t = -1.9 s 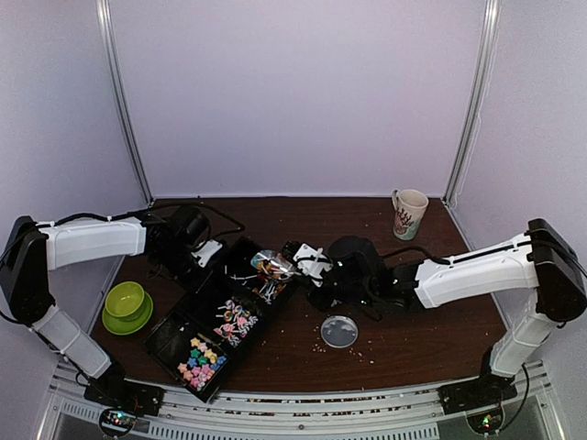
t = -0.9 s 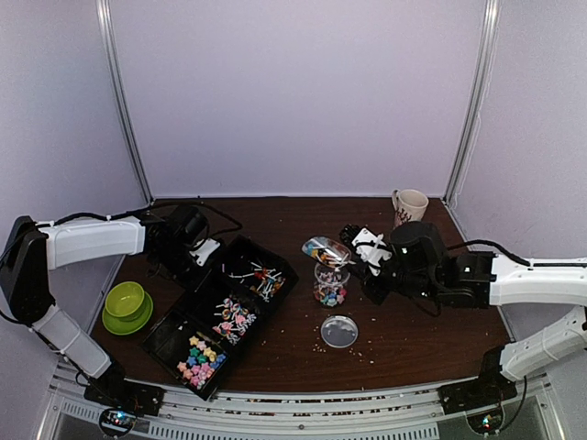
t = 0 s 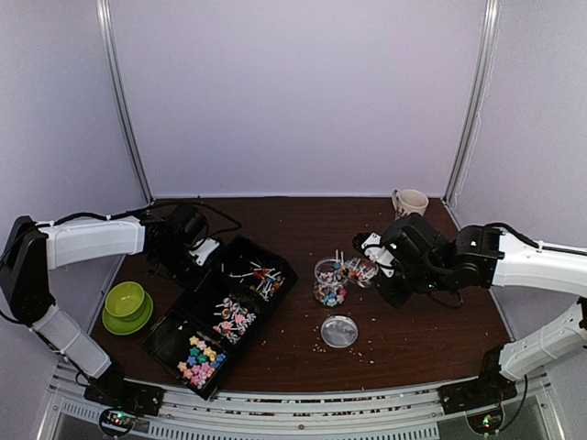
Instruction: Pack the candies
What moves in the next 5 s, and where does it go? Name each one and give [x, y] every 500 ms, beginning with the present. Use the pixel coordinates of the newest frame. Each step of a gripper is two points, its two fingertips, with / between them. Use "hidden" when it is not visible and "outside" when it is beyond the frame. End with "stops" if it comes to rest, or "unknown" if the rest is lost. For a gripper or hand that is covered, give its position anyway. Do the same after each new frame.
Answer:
black three-compartment candy tray: [221, 315] [221, 315] [221, 315] [220, 315] [219, 315] [215, 317] [213, 318] [211, 319] stops
metal scoop: [361, 272] [362, 275] [360, 271] [343, 268] [297, 267] [276, 281] [262, 288] [256, 291] [251, 292] [245, 290] [239, 288]
robot's right gripper: [377, 280]/[379, 278] [379, 282]/[381, 280] [381, 277]/[383, 275] [364, 280]/[366, 277] [319, 268]/[321, 265] [304, 276]/[305, 272] [301, 287]/[302, 284] [295, 291]/[295, 288] [284, 298]/[285, 295] [270, 296]/[270, 293] [252, 292]/[253, 290]

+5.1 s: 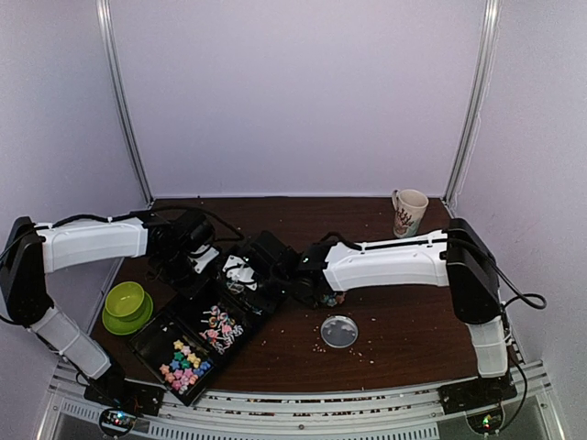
metal scoop: [238, 287] [240, 288] [249, 288] [253, 281] [265, 276] [276, 263] [303, 246] [338, 253] [358, 264] [359, 270] [360, 276]
robot's right gripper: [249, 293]/[251, 290] [252, 298]/[253, 295] [264, 300]/[265, 297] [271, 294]/[272, 292] [284, 289]/[285, 286] [286, 281]/[287, 279] [323, 262]/[325, 260] [355, 268]/[357, 266] [374, 278]/[376, 276] [377, 284]/[380, 282] [376, 286]/[378, 284]

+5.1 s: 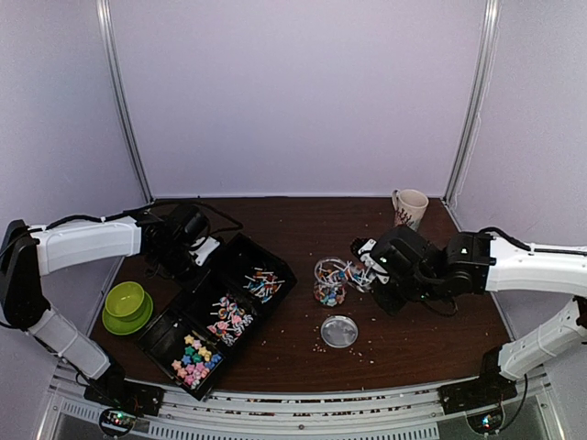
metal scoop: [360, 277] [360, 280] [360, 280] [357, 279] [350, 275] [325, 275] [287, 283] [264, 291] [255, 296] [246, 301] [245, 300]
robot's right gripper: [375, 287]/[377, 285] [378, 288]/[380, 286] [378, 287]/[380, 285] [376, 287]/[378, 284] [373, 275]/[375, 272] [347, 271]/[348, 267] [308, 275]/[309, 272] [303, 279]/[303, 276] [297, 281]/[296, 278] [287, 290]/[286, 286] [280, 300]/[279, 297]

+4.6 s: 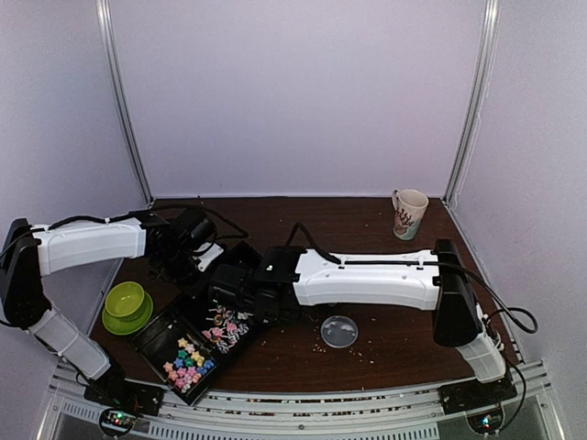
metal scoop: [243, 302] [246, 300] [249, 297] [248, 293] [239, 287] [236, 286] [239, 287] [250, 282] [253, 274] [267, 270] [282, 257]
robot's right gripper: [286, 292]/[285, 289] [280, 300]/[280, 297] [280, 298]/[280, 295] [270, 300]/[271, 298] [252, 293]/[254, 290] [248, 296]/[249, 294] [255, 302]/[256, 299] [267, 296]/[268, 294] [270, 285]/[272, 282] [286, 287]/[288, 284] [302, 272]/[304, 269]

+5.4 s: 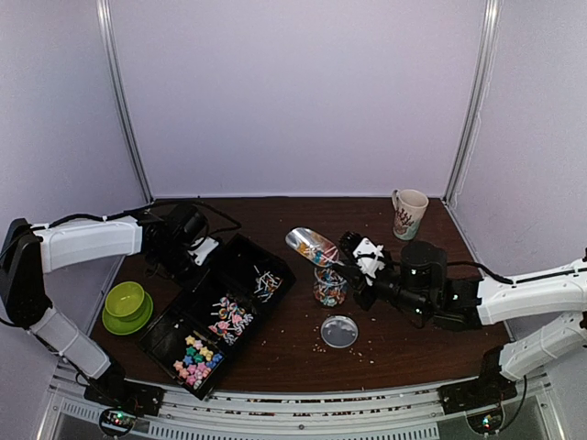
black three-compartment candy tray: [218, 315] [218, 315] [218, 315] [218, 315] [218, 315] [218, 315] [218, 315] [218, 315] [217, 313] [217, 300] [220, 283]
metal scoop: [316, 249] [346, 266] [354, 272] [359, 277] [360, 278] [360, 279] [360, 278] [357, 274] [367, 249] [379, 235] [386, 238]
robot's left gripper: [203, 288]/[206, 290] [203, 288]/[205, 289] [203, 288]/[205, 289] [203, 288]/[205, 289] [203, 288]/[205, 289] [203, 288]/[205, 289] [203, 288]/[205, 289] [203, 288]/[205, 289] [202, 287]/[204, 289] [200, 278]/[202, 280] [210, 259]/[212, 260]
robot's right gripper: [335, 266]/[337, 264] [362, 280]/[364, 278] [371, 286]/[373, 284] [374, 288]/[376, 286] [374, 290]/[376, 288] [376, 287]/[378, 284] [377, 285]/[379, 283] [380, 284]/[382, 281] [378, 262]/[381, 260] [392, 249]/[395, 248] [396, 252]/[398, 251]

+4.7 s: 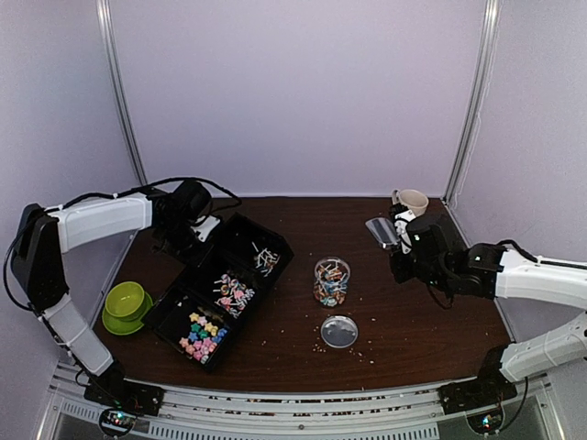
black three-compartment candy tray: [219, 291] [221, 276] [227, 260] [232, 261] [235, 262] stops
metal scoop: [384, 235] [387, 240] [387, 243] [385, 254] [382, 264] stops
robot's left gripper: [204, 267]/[207, 268] [207, 255]/[209, 256] [214, 240]/[216, 240] [219, 242]/[221, 243] [223, 244]/[225, 245] [223, 247]/[226, 248] [219, 242]/[229, 245] [205, 212]/[225, 216] [221, 235]/[247, 249] [223, 239]/[251, 261] [237, 261]/[261, 287]
robot's right gripper: [394, 249]/[397, 248] [396, 253]/[398, 252] [394, 255]/[397, 255] [393, 267]/[395, 266] [389, 274]/[392, 273] [385, 272]/[388, 272] [384, 274]/[387, 273] [384, 281]/[388, 280] [383, 282]/[392, 279] [387, 267]/[400, 263] [388, 258]/[415, 250]

